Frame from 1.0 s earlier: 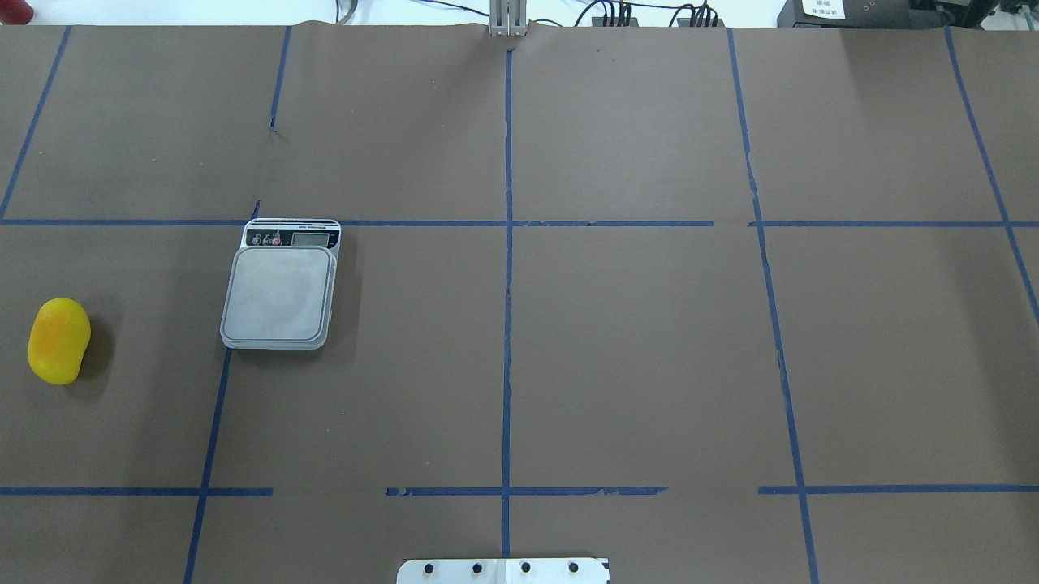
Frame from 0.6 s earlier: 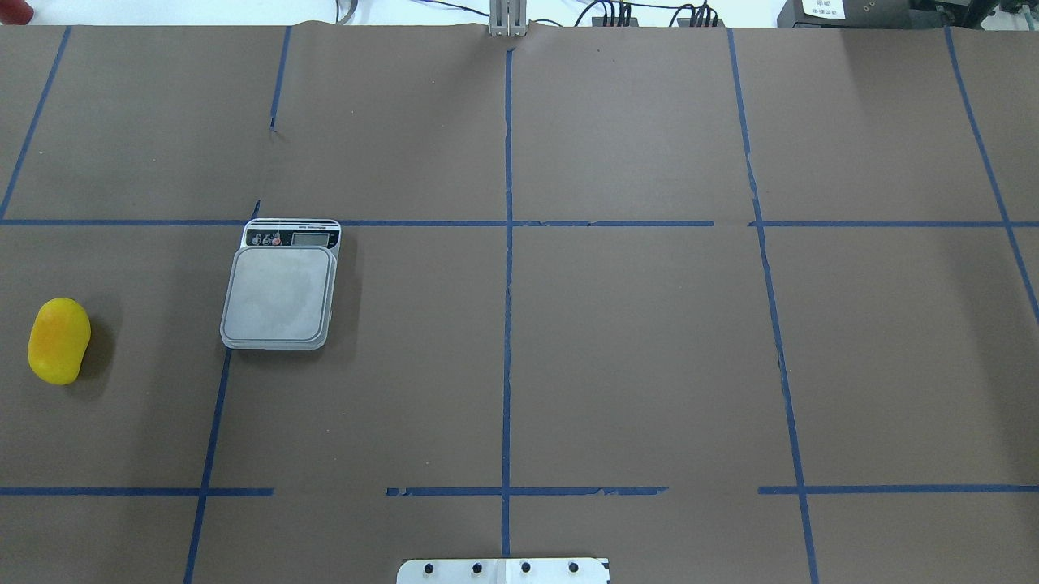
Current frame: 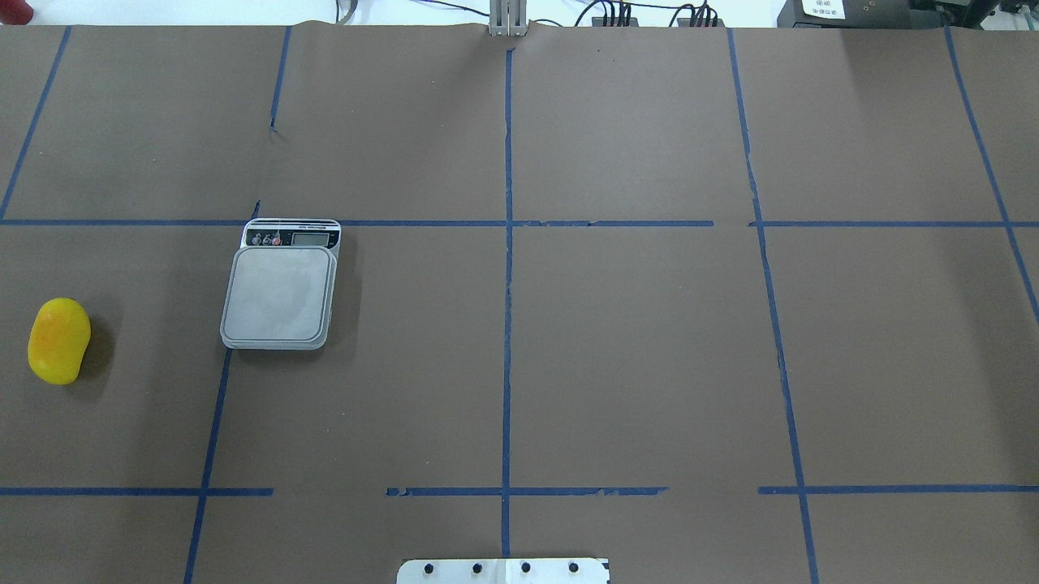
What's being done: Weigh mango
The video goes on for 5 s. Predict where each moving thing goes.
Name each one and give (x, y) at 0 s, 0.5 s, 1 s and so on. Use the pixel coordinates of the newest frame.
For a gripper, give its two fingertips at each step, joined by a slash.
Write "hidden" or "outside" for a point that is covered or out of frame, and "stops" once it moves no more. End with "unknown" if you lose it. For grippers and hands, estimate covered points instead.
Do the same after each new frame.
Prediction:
yellow mango: (58, 341) (58, 341) (58, 341) (58, 341) (60, 340) (70, 334) (119, 311) (213, 274) (255, 280) (258, 282) (262, 285)
robot's left gripper: outside outside outside (0, 302)/(57, 298) (25, 328)/(80, 325) (46, 335)/(93, 334) (96, 304)/(131, 304) (208, 268)/(246, 267) (244, 272)/(282, 273) (252, 281)/(290, 283) (247, 283)/(295, 286)

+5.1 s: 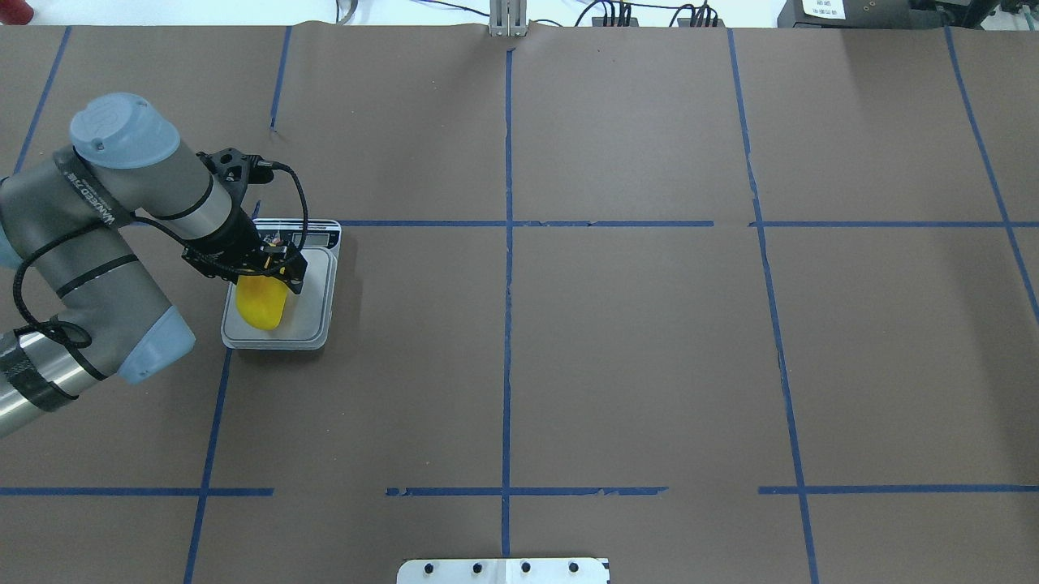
robot's left gripper: (241, 282)/(297, 285) (219, 259)/(278, 260) (39, 209)/(107, 217) outside outside outside outside outside outside outside outside

